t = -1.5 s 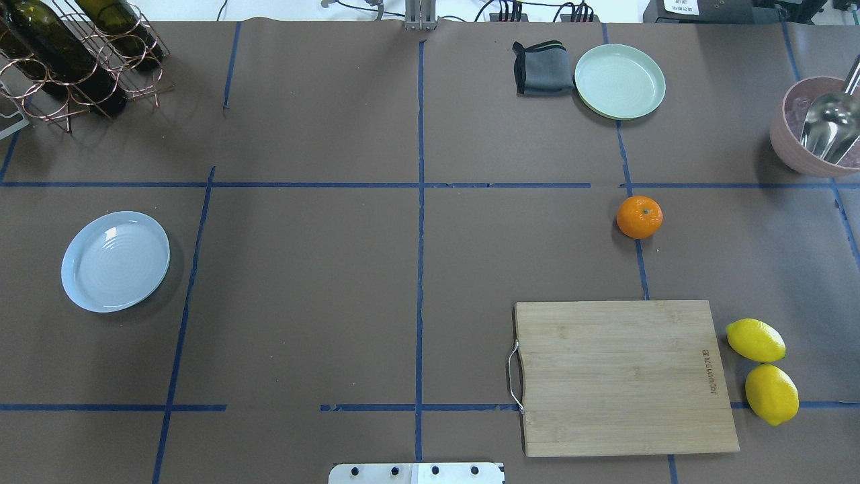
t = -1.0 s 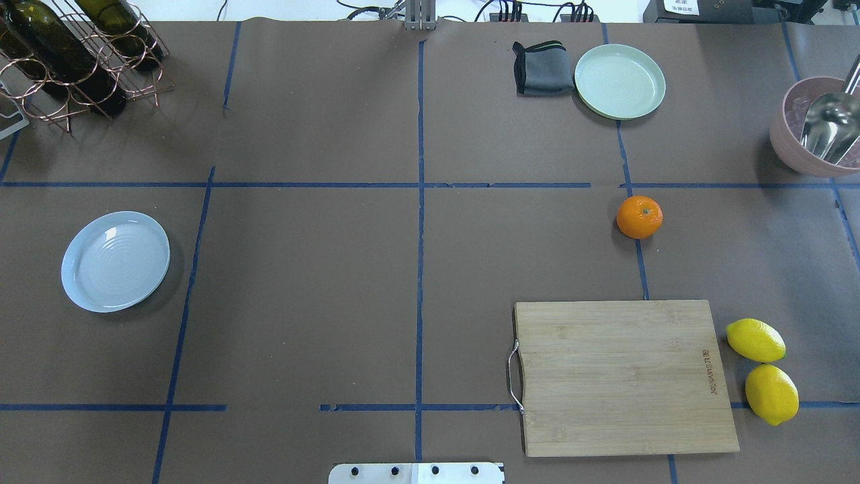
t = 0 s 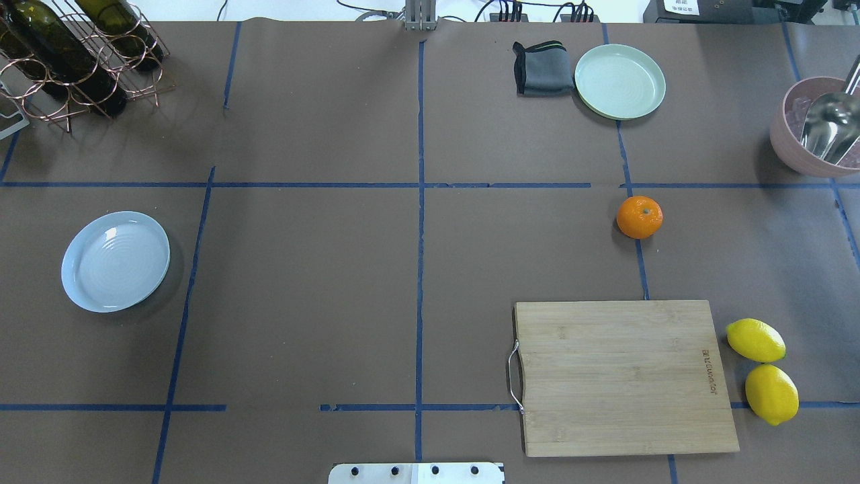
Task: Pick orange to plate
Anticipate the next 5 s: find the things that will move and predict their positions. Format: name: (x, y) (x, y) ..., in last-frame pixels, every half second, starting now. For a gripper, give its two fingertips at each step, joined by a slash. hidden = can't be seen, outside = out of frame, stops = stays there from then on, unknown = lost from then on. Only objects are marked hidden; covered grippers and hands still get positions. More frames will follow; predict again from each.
light blue plate: (116, 261) (116, 261) (116, 261) (116, 261) (115, 262) (120, 268) (191, 265) (342, 263) (419, 262) stops
robot's left gripper: outside (16, 223)/(58, 228) (41, 247)/(82, 254) (50, 256)/(85, 263) (65, 263)/(79, 265) (77, 262)/(78, 262) (136, 242)/(137, 242) (307, 257)/(308, 257) (370, 272)/(371, 272) (375, 273)/(377, 272) (369, 270)/(394, 262)
robot's right gripper: outside outside outside outside outside outside outside outside outside (834, 163)/outside (729, 187)/(775, 183)

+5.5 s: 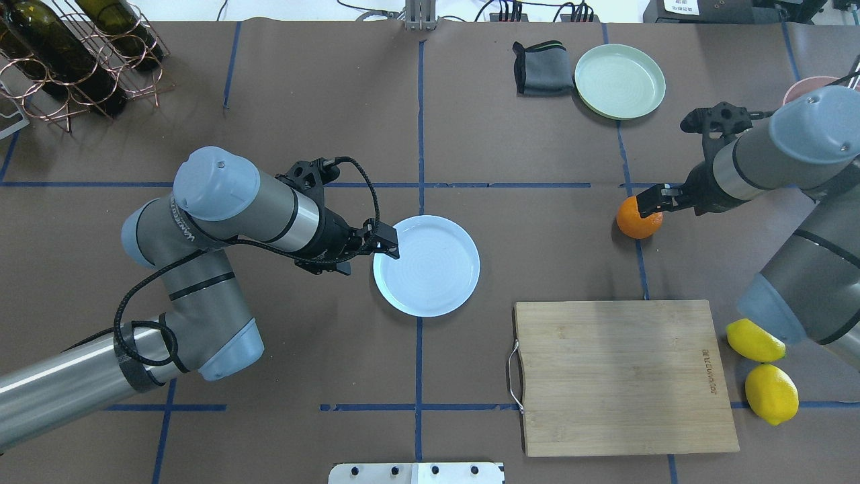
orange: (640, 216) (640, 216) (640, 216) (640, 216) (639, 216) (635, 215) (616, 211) (510, 233) (482, 241) (453, 250) (430, 257)
robot's left gripper: (352, 269)/(396, 255) (352, 267)/(396, 253) (351, 267)/(395, 253) (352, 267)/(396, 252) (352, 267)/(396, 252) (352, 266)/(396, 252) (357, 258)/(402, 244) (333, 233)/(379, 215) (303, 225)/(348, 206) stops
robot's right gripper: (645, 211)/(695, 209) (636, 212)/(686, 211) (622, 210)/(669, 210) (618, 213)/(665, 214) (619, 218)/(666, 218) (613, 219)/(657, 219) (589, 212)/(628, 214) (475, 238)/(515, 247) (416, 257)/(456, 266) (412, 257)/(451, 266) (410, 254)/(449, 263)

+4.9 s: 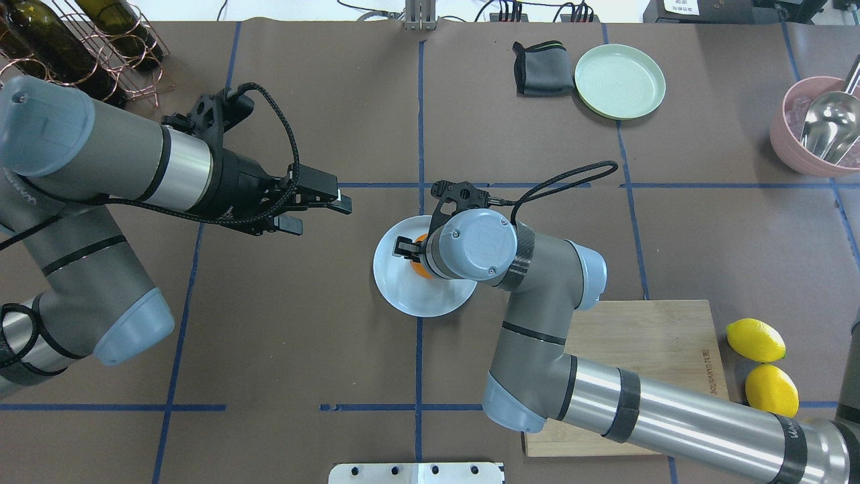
robot's left gripper: (304, 227)/(349, 208) (303, 227)/(348, 208) (300, 224)/(345, 205) (245, 210)/(288, 200) (136, 188)/(179, 196) outside/(24, 186) outside outside outside outside outside
robot's right gripper: (410, 254)/(449, 263) (405, 255)/(452, 265) (459, 225)/(509, 240) (634, 173)/(684, 181) (797, 145)/(849, 138) outside outside outside outside outside outside

